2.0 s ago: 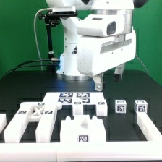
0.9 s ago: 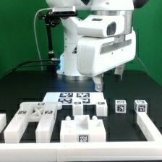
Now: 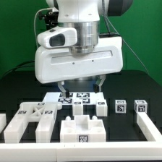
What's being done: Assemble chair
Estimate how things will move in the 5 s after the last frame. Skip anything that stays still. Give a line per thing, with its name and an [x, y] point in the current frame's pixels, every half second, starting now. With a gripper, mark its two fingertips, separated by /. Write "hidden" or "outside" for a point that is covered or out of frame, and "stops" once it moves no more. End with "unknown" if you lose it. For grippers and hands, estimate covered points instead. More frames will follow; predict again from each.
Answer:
white chair seat: [83, 131] [83, 131] [83, 131] [89, 131] [96, 129] [100, 129] [115, 132] [128, 135] stops
gripper: [68, 97]/[94, 92] [61, 111]/[89, 108] [60, 127]/[88, 124] [63, 129]/[85, 127] [74, 128]/[75, 128] [74, 128]/[75, 128] [95, 132]/[96, 132] [105, 135]/[106, 135] [101, 136]/[110, 135] [91, 136]/[120, 135] [89, 127]/[118, 126]

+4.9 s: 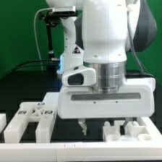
white chair leg: hidden [102, 108] [102, 108] [102, 108] [102, 108] [102, 108] [102, 108] [104, 107] [104, 105] [109, 94] [125, 89]
gripper: [90, 135]/[120, 134] [89, 107]/[117, 106] [92, 106]/[119, 106] [90, 92]/[115, 92] [91, 99]/[114, 99] [93, 102]/[116, 102] [93, 108]/[115, 109] [99, 109]/[109, 109] [100, 109]/[110, 109] [104, 88]/[116, 87] [120, 89]/[133, 88]

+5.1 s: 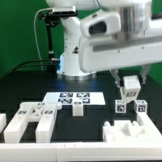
white chair leg: [130, 89] [132, 95] [137, 101] [142, 108] [138, 113] [144, 116] [148, 117] [148, 121] [146, 121] stops
gripper: [124, 85]/[137, 83] [123, 87]/[137, 85] [130, 90]/[144, 88] [146, 96]/[159, 95] [133, 101]/[146, 101] [138, 105]/[151, 104] [141, 105]/[155, 105] [142, 111]/[155, 110] [139, 112]/[156, 111] [133, 113]/outside [134, 108]/outside

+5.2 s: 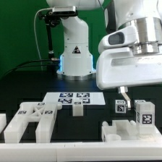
gripper: [135, 109]/outside [130, 117]/[161, 114] [139, 116]/[153, 115] [139, 116]/[153, 117] [143, 116]/[149, 120] [137, 115]/outside [132, 116]/outside [139, 116]/[156, 116] [141, 116]/[155, 118] [145, 116]/[151, 119] [135, 114]/[160, 119]

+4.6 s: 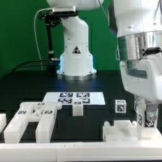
gripper: [145, 116]/[150, 119] [133, 115]/[161, 118] [132, 117]/outside [142, 118]/[157, 119] [146, 117]/[155, 120] [147, 116]/[157, 122] [132, 117]/outside [134, 118]/[160, 120] [142, 117]/[155, 121] [149, 117]/[149, 122] [145, 117]/[153, 122]

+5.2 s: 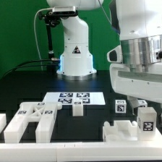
white chair seat: [128, 135] [128, 135] [127, 135] [128, 135] [127, 133] [126, 135] [126, 135] [126, 135] [126, 133] [119, 128] [118, 131]
white chair leg: [147, 125] [147, 125] [145, 125] [145, 125] [148, 125] [144, 125] [144, 125] [144, 125] [143, 125] [139, 123] [134, 124]
gripper: [143, 116]/[161, 121] [130, 119]/[161, 121] [131, 121]/[157, 122] [138, 120]/[150, 123] [148, 118]/[149, 123] [146, 117]/[151, 125] [134, 119]/[159, 125] [135, 120]/[156, 124] [142, 119]/[149, 123] [147, 120]/[144, 125] [149, 119]/[145, 127]

